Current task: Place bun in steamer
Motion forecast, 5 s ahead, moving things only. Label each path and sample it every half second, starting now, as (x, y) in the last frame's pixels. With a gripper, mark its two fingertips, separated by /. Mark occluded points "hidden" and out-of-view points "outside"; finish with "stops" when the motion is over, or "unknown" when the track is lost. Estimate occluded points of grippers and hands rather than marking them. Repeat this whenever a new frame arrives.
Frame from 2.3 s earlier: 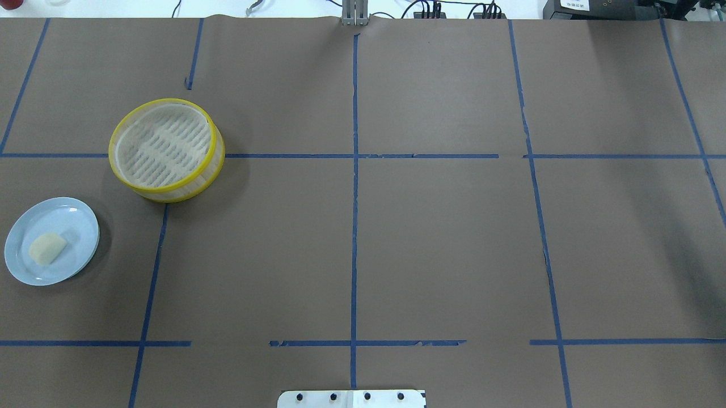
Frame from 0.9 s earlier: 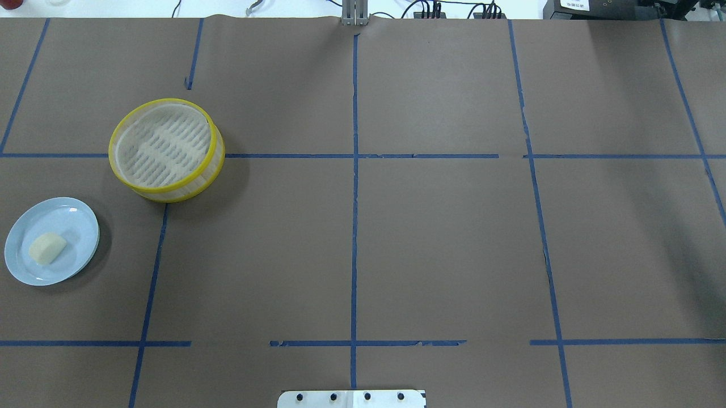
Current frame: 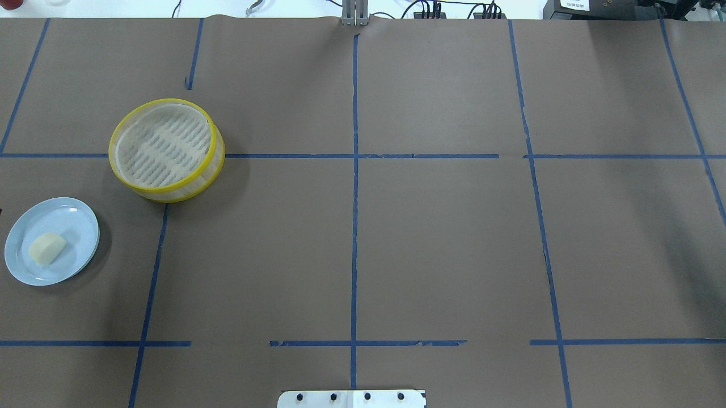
black robot gripper: outside (31, 231)/(1, 229) (57, 233)/(11, 232) (65, 241)/(23, 240) (67, 251)/(27, 249) (66, 253)/(27, 249) (64, 253)/(28, 249) (62, 253)/(29, 249) (60, 252)/(33, 248) stops

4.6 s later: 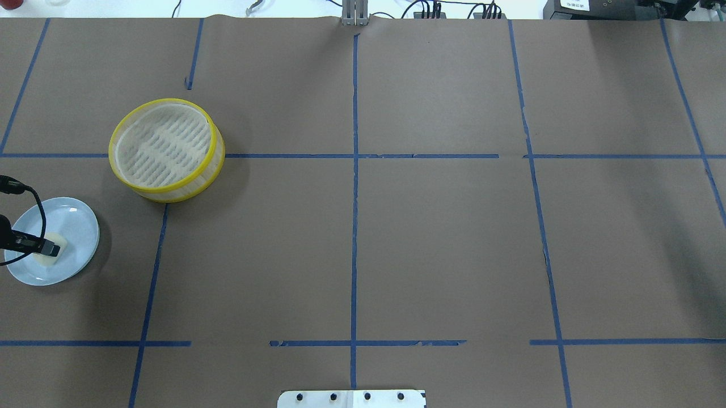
white bun: (47, 249) (46, 249) (39, 239) (41, 170) (80, 123) (142, 127) (156, 137) (168, 153) (171, 157) stops
black robot gripper: (57, 252)/(36, 246) (55, 252)/(35, 246) (48, 242)/(29, 236) (50, 171)/(31, 164) (88, 124)/(70, 117) (149, 129)/(133, 122) (164, 138)/(147, 133) (176, 154)/(159, 149) (179, 158)/(161, 154) (184, 158)/(157, 155) (193, 150)/(149, 151)

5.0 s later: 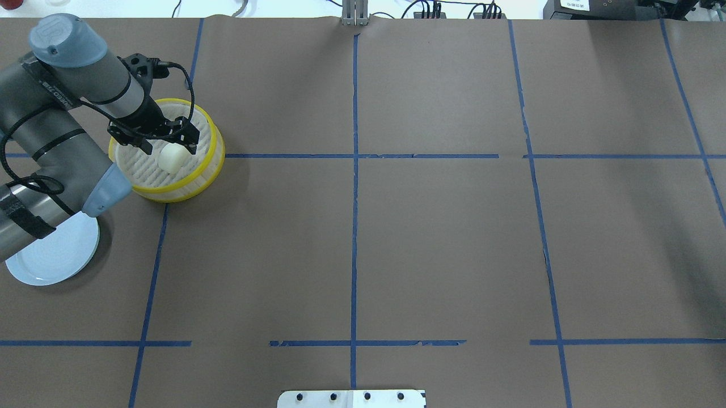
black robot gripper: (193, 151)/(150, 152) (164, 110)/(115, 110) (82, 67)/(27, 57) outside outside outside outside outside outside outside outside

